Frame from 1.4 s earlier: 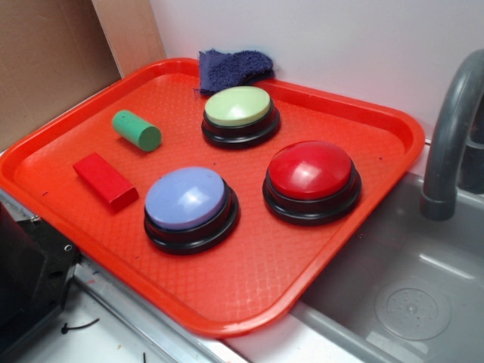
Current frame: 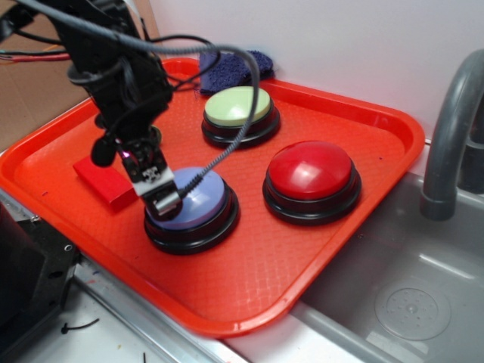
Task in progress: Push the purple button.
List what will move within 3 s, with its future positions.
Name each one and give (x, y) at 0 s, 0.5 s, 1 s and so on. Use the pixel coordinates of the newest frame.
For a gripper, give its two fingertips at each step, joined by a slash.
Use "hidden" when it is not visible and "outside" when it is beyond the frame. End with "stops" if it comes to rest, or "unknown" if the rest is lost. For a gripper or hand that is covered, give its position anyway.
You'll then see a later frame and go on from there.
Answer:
black robot gripper: (168, 219)/(161, 209) (192, 222)/(182, 211) (172, 178)/(163, 172) (150, 136)/(141, 131) (133, 104)/(123, 99) (127, 92)/(117, 88) (124, 78)/(114, 76)

